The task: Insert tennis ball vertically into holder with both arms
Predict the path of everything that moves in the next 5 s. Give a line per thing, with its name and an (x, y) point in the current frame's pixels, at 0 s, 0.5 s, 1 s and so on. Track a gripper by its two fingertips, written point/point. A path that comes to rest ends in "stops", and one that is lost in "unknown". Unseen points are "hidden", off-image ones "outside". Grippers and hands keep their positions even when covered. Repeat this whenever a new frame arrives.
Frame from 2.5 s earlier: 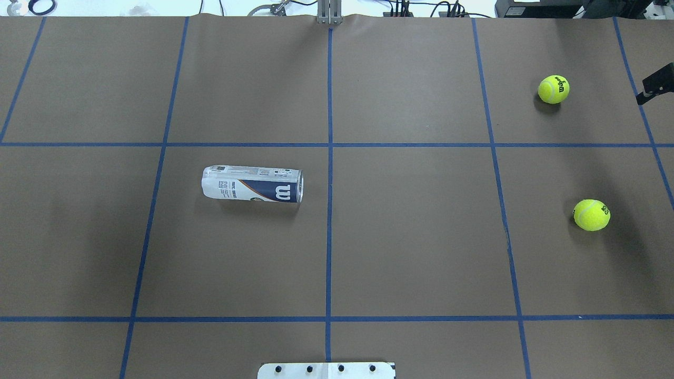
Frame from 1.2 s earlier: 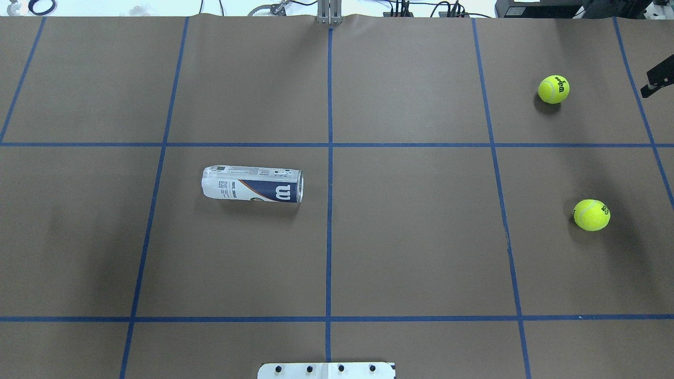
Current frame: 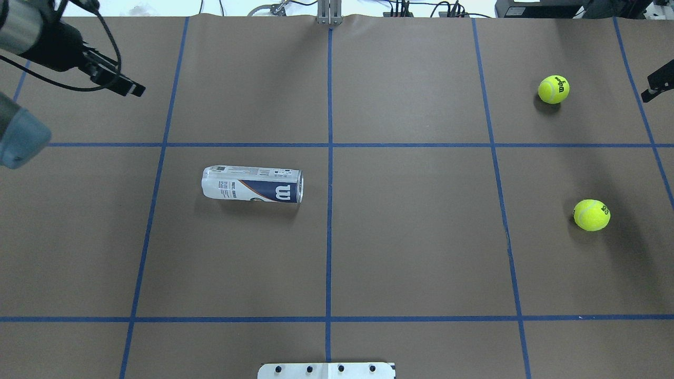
robot's left gripper: (119, 70)/(144, 94) (216, 99)/(236, 129) (274, 129)/(284, 167) (302, 150)/(305, 190) (303, 161)/(298, 201) (304, 160)/(298, 199) (304, 157)/(298, 195) (299, 160)/(294, 197) (298, 161)/(293, 198) (302, 161)/(297, 197) (302, 162)/(298, 195)
robot's right gripper: (645, 99)/outside (644, 100)/outside (631, 109)/(670, 108) (634, 120)/(671, 118) (635, 127)/(670, 124) (634, 128)/(669, 125) (632, 128)/(668, 125) stops

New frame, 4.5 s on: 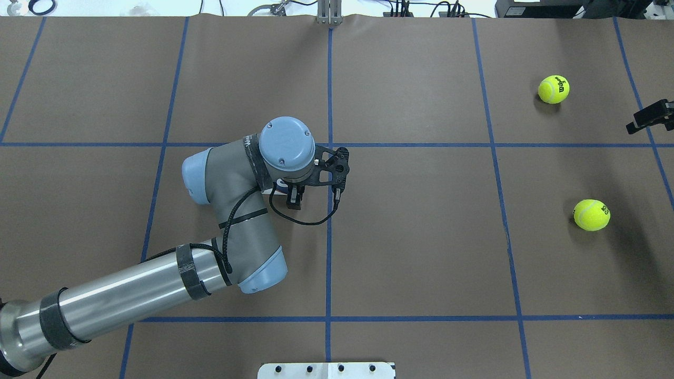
Wilson tennis ball can: (253, 179) (254, 177) (261, 171) (277, 158) (307, 139) (343, 125) (351, 138) (348, 146) (346, 147) stops
robot's left gripper: (302, 161)/(297, 197) (302, 163)/(298, 195) (308, 158)/(304, 190) (327, 124)/(329, 158) (357, 82)/(373, 118) (357, 77)/(381, 109) (356, 91)/(383, 121) (343, 101)/(369, 131) (341, 102)/(367, 132) stops
robot's right gripper: (630, 130)/(665, 126) (628, 130)/(664, 127) (626, 129)/(661, 125) (624, 128)/(659, 124) (616, 128)/(649, 122) (597, 128)/(630, 124) (588, 141)/(621, 139) (592, 192)/(626, 189) (590, 215)/(624, 210) (576, 214)/(611, 210) (574, 217)/(608, 213)

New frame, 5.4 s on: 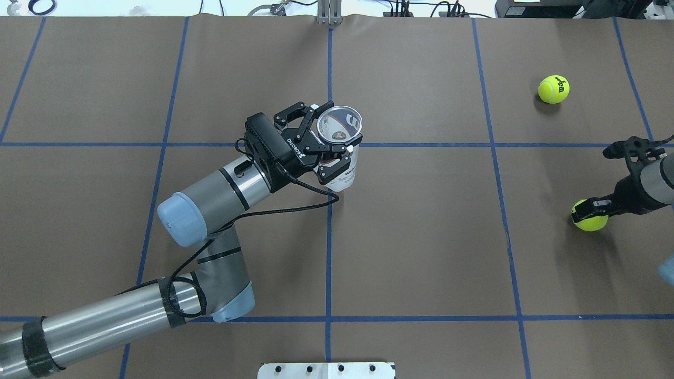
Wilson tennis ball can: (339, 151) (334, 156) (336, 161) (337, 163) stops
yellow Roland Garros tennis ball: (590, 215) (573, 202) (530, 158) (479, 127) (432, 112) (397, 115) (373, 117) (354, 124) (343, 138) (341, 141) (337, 145)
robot's left gripper: (335, 106)/(360, 135) (329, 113)/(353, 142) (330, 119)/(354, 148) (331, 121)/(355, 149) (331, 123)/(356, 152) stops
robot's right gripper: (574, 218)/(602, 215) (562, 209)/(586, 206) (516, 163)/(543, 161) (460, 119)/(492, 124) (409, 109)/(442, 120) (374, 111)/(408, 123) (347, 112)/(381, 125) (332, 120)/(366, 133) (325, 133)/(359, 145) stops

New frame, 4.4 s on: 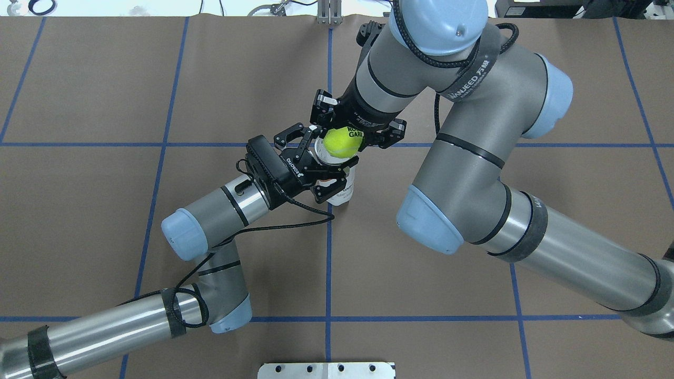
yellow Roland Garros tennis ball: (342, 140) (338, 144) (335, 146) (335, 151) (336, 162) (337, 174) (339, 186) stops
robot's right gripper: (324, 136)/(358, 147) (322, 135)/(360, 147) (319, 131)/(366, 147) (321, 130)/(368, 146) (328, 122)/(375, 139) (392, 110)/(438, 124) (466, 79)/(510, 87) (509, 63)/(550, 68) (540, 62)/(579, 64) (540, 73)/(577, 74) (536, 89)/(572, 89)

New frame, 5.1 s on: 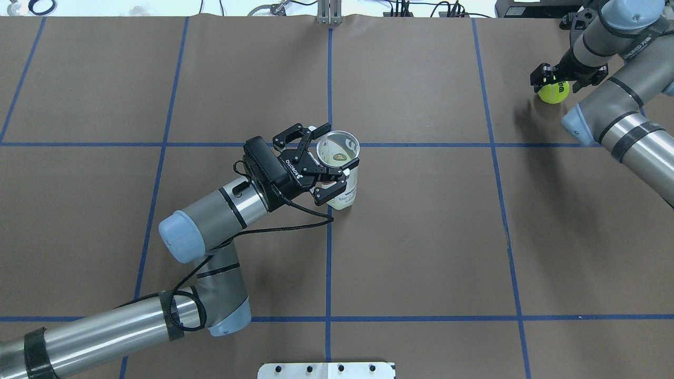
yellow Wilson tennis ball: (554, 89) (550, 83) (528, 73) (472, 87) (404, 113) (361, 126) (343, 138) (339, 162) (339, 169) (341, 174) (341, 175)
robot's left gripper: (331, 127)/(357, 159) (331, 127)/(357, 159) (331, 127)/(357, 159) (332, 127)/(358, 159) (332, 128)/(358, 160) (333, 129)/(359, 160) (333, 129)/(359, 161) (332, 129)/(358, 161) (333, 128)/(359, 160) (313, 123)/(343, 159) (241, 102)/(274, 133)
robot's right gripper: (536, 90)/(572, 90) (539, 92)/(565, 91) (505, 69)/(533, 72) (432, 96)/(463, 107) (377, 114)/(410, 128) (340, 121)/(373, 137) (326, 130)/(359, 145) (319, 132)/(362, 150) (318, 130)/(365, 149) (356, 114)/(401, 136) (421, 110)/(465, 124)

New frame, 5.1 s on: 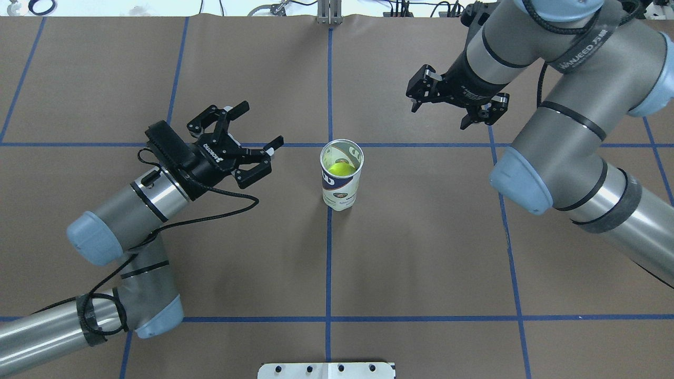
robot's left gripper: (225, 97)/(259, 126) (125, 75)/(162, 90) (54, 69)/(94, 77) (11, 75)/(51, 73) outside/(17, 94) outside outside outside outside outside outside
robot's right gripper: (434, 108)/(479, 121) (512, 101)/(558, 104) (565, 103)/(612, 102) (596, 112)/(643, 109) (613, 125)/(659, 121) (632, 132)/(673, 128) (633, 131)/(673, 127) (630, 129)/(670, 125) (628, 127)/(667, 123) (628, 127)/(667, 123) (634, 125)/(673, 122)

